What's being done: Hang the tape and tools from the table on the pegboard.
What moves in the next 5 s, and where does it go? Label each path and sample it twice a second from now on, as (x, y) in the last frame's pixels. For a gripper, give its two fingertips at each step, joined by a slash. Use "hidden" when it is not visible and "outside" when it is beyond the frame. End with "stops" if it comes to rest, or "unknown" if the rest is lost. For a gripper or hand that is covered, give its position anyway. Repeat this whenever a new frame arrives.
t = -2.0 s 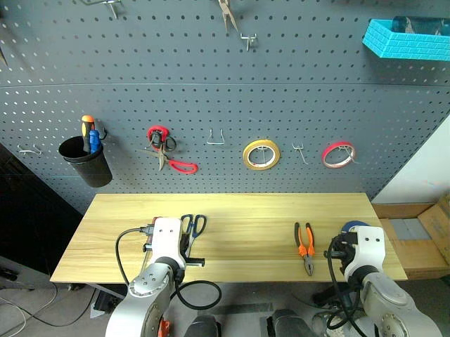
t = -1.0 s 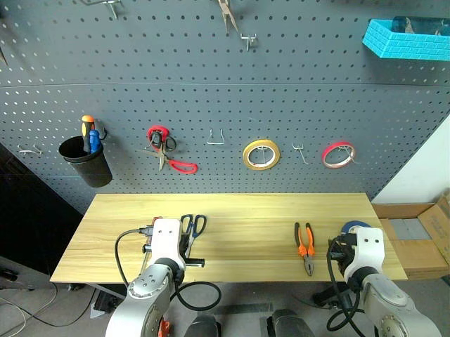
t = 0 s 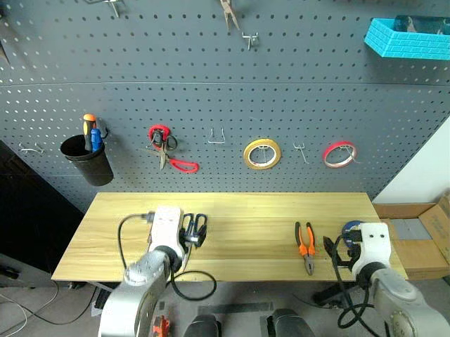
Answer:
blue tape roll: (357, 233) (357, 233) (354, 225) (353, 213) (354, 208) (346, 200) (326, 183) (302, 169) (296, 156) (275, 155) (285, 151)
orange and black pliers: (306, 246) (306, 246) (302, 237) (301, 229) (300, 226) (298, 228) (294, 232) (290, 236) (292, 237) (292, 237) (295, 232)
blue-handled scissors: (192, 235) (191, 234) (183, 232) (177, 225) (174, 223) (175, 225) (175, 232) (176, 238) (177, 239) (177, 239) (179, 231)
red-handled screwdriver: (151, 244) (149, 244) (141, 242) (133, 237) (129, 235) (130, 238) (132, 245) (134, 251) (135, 251) (135, 251) (136, 243)
left gripper: (167, 224)/(205, 224) (259, 197)/(284, 215) (293, 209)/(323, 225) (296, 214)/(327, 230) (298, 212)/(328, 227) (290, 201)/(319, 216) (271, 185)/(298, 202) (258, 169)/(283, 187) (269, 170)/(292, 189) (269, 168)/(292, 187) (236, 211)/(259, 230)
right gripper: (323, 237)/(359, 235) (342, 232)/(370, 224) (336, 230)/(363, 219) (334, 219)/(357, 210) (338, 213)/(352, 208) (334, 209)/(339, 206) (308, 198)/(314, 193) (281, 188)/(288, 180) (283, 176)/(289, 168) (279, 181)/(297, 161) (283, 219)/(309, 211)

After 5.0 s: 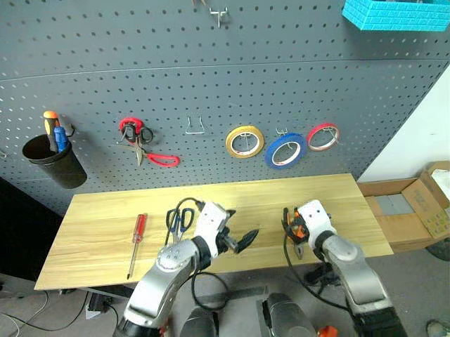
blue tape roll: (285, 151) (300, 142) (308, 139) (296, 139) (298, 139) (312, 142) (315, 147) (318, 153) (309, 152) (311, 151) (316, 150)
orange and black pliers: (295, 232) (303, 227) (306, 226) (305, 221) (292, 198) (247, 169) (236, 120) (226, 72) (225, 82) (221, 96) (221, 104)
blue-handled scissors: (179, 231) (180, 224) (182, 221) (182, 221) (181, 221) (186, 219) (190, 220) (193, 222) stops
red-handled screwdriver: (136, 243) (136, 235) (138, 232) (138, 232) (138, 231) (143, 227) hidden hidden hidden hidden hidden
left gripper: (236, 211)/(259, 230) (241, 220)/(263, 243) (244, 221)/(267, 245) (246, 218)/(269, 243) (239, 217)/(264, 239) (212, 198)/(242, 216) (201, 169)/(233, 183) (190, 140)/(224, 149) (186, 141)/(221, 149) (182, 145)/(217, 154) (182, 147)/(217, 156)
right gripper: (283, 219)/(309, 211) (293, 211)/(321, 208) (294, 210)/(318, 209) (300, 213)/(308, 212) (283, 196)/(292, 191) (237, 180)/(253, 166) (225, 131)/(243, 120) (212, 82)/(234, 74) (212, 93)/(232, 86) (211, 107)/(230, 100) (231, 131)/(261, 114)

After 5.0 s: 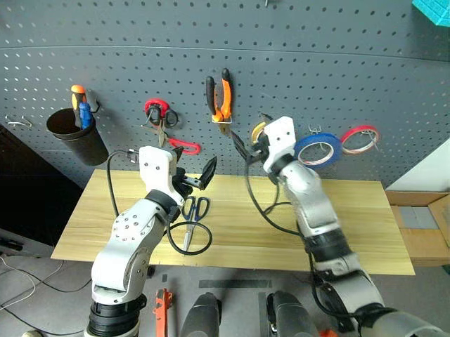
blue tape roll: (316, 150) (309, 147) (301, 144) (301, 143) (305, 142) (310, 142) (314, 143) (310, 152) (303, 154) (306, 156) (308, 157)
orange and black pliers: (221, 104) (210, 102) (204, 99) (203, 97) (204, 97) (203, 97) (207, 96) (217, 107) (217, 112) stops
blue-handled scissors: (193, 219) (187, 220) (183, 220) (183, 220) (183, 220) (181, 218) (187, 206) (169, 161) (160, 145) (156, 144) (154, 147)
left gripper: (182, 147)/(217, 156) (177, 197)/(212, 199) (165, 224)/(201, 224) (161, 232)/(197, 232) (161, 228)/(190, 228) (174, 229)/(180, 230) (179, 220)/(186, 221) (166, 180)/(175, 181) (159, 166)/(168, 166) (157, 166)/(167, 167) (154, 173)/(166, 173)
right gripper: (231, 131)/(261, 114) (246, 216)/(261, 185) (252, 243)/(258, 204) (246, 244)/(250, 205) (243, 246)/(247, 206) (243, 238)/(249, 200) (244, 206)/(259, 171) (244, 154)/(269, 128) (243, 155)/(269, 130) (244, 157)/(270, 131) (242, 161)/(268, 135)

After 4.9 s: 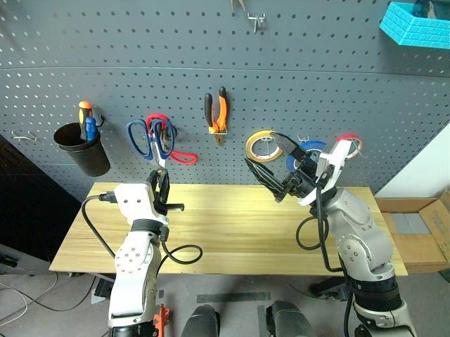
blue tape roll: (309, 157) (307, 154) (306, 151) (303, 147) (309, 136) (311, 139) (313, 142) (312, 147) (304, 151) (308, 151) (309, 151)
orange and black pliers: (217, 117) (214, 113) (212, 109) (210, 103) (199, 88) (203, 90) (207, 93) (213, 101) (214, 107) stops
blue-handled scissors: (154, 147) (153, 143) (153, 139) (150, 131) (134, 123) (139, 124) (144, 126) (154, 130) (156, 133) stops
red-handled screwdriver: hidden hidden hidden (146, 227) (136, 225) (133, 206) (131, 186) (92, 108) (49, 33) (37, 60) (41, 100)
left gripper: (156, 169)/(166, 169) (148, 187)/(166, 187) (139, 204)/(166, 205) (131, 209)/(165, 210) (120, 206)/(154, 206) (122, 190)/(146, 191) (125, 175)/(139, 176) (87, 95)/(97, 95) (44, 19)/(52, 16) (28, 44)/(36, 41) (32, 82)/(40, 79)
right gripper: (245, 158)/(271, 132) (233, 174)/(257, 146) (221, 191)/(243, 160) (202, 208)/(218, 172) (191, 209)/(208, 174) (194, 192)/(215, 160) (198, 175)/(222, 145) (189, 133)/(217, 109) (184, 95)/(214, 76) (191, 109)/(219, 91) (191, 114)/(219, 95)

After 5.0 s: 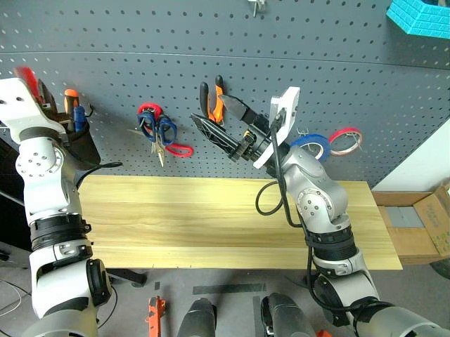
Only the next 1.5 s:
blue tape roll: (309, 151) (306, 152) (304, 153) (299, 155)
orange and black pliers: (213, 107) (213, 109) (213, 112) (212, 116)
red-handled screwdriver: (41, 100) (52, 110) (63, 121) (72, 132)
left gripper: (32, 82)/(40, 79) (83, 123)/(100, 121) (134, 164)/(160, 164) (167, 205)/(200, 205)
right gripper: (191, 114)/(219, 95) (224, 138)/(254, 123) (257, 162)/(289, 151) (293, 192)/(327, 188)

